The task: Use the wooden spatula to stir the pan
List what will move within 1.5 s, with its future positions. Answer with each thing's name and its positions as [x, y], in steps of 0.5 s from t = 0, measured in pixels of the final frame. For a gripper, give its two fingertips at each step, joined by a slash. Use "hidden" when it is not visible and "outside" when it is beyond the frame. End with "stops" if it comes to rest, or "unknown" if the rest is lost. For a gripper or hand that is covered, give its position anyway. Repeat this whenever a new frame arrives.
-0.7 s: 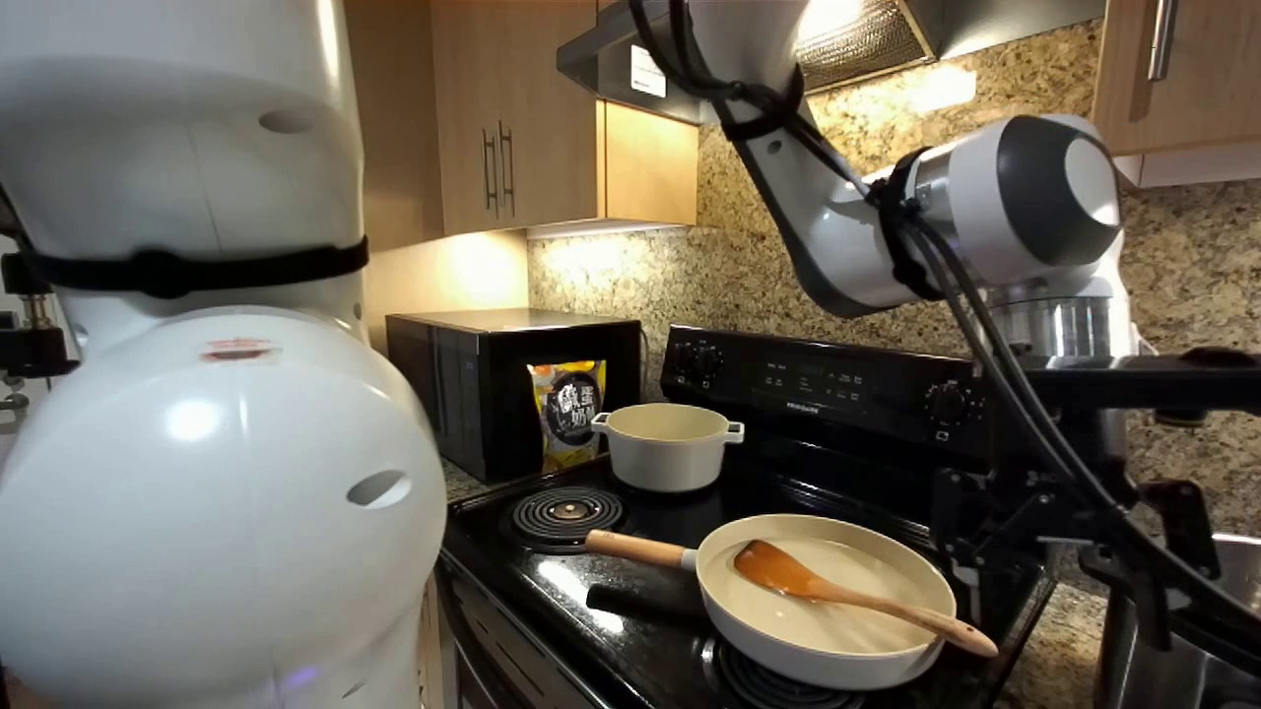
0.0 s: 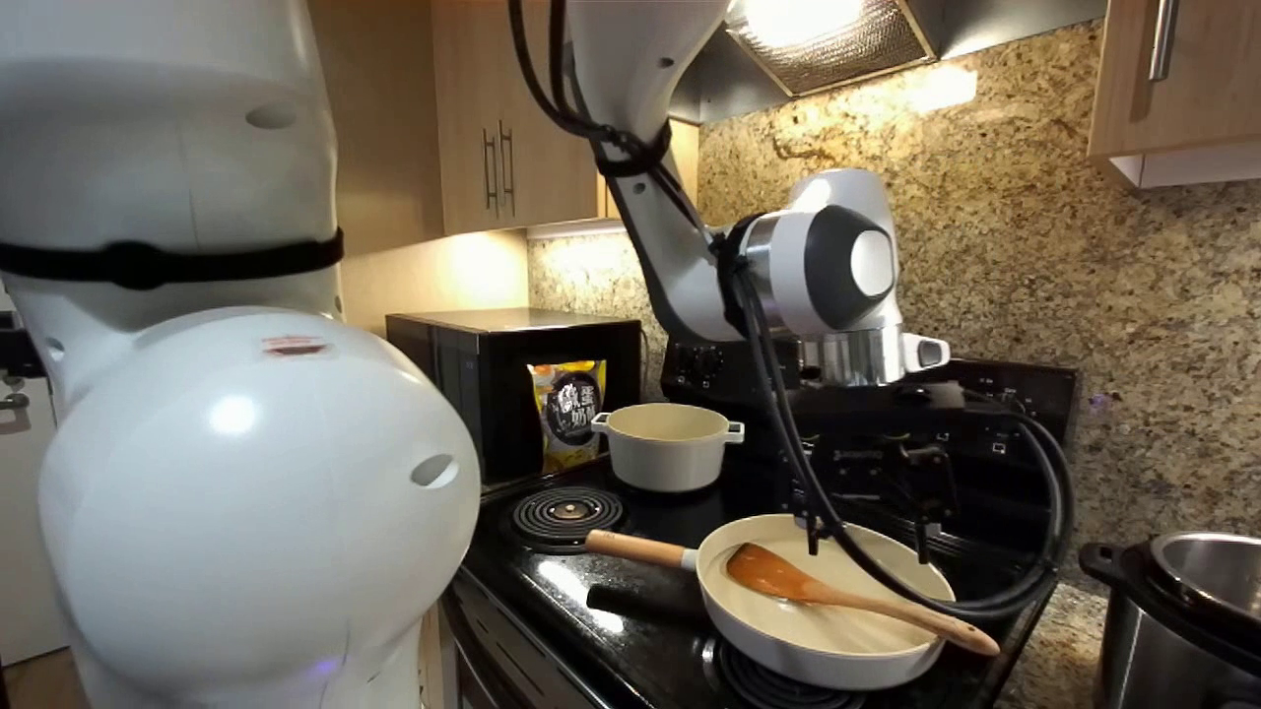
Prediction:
gripper: [920, 561]/[821, 553] [834, 530]/[750, 526] [825, 536]/[741, 532] [825, 536]/[741, 532]

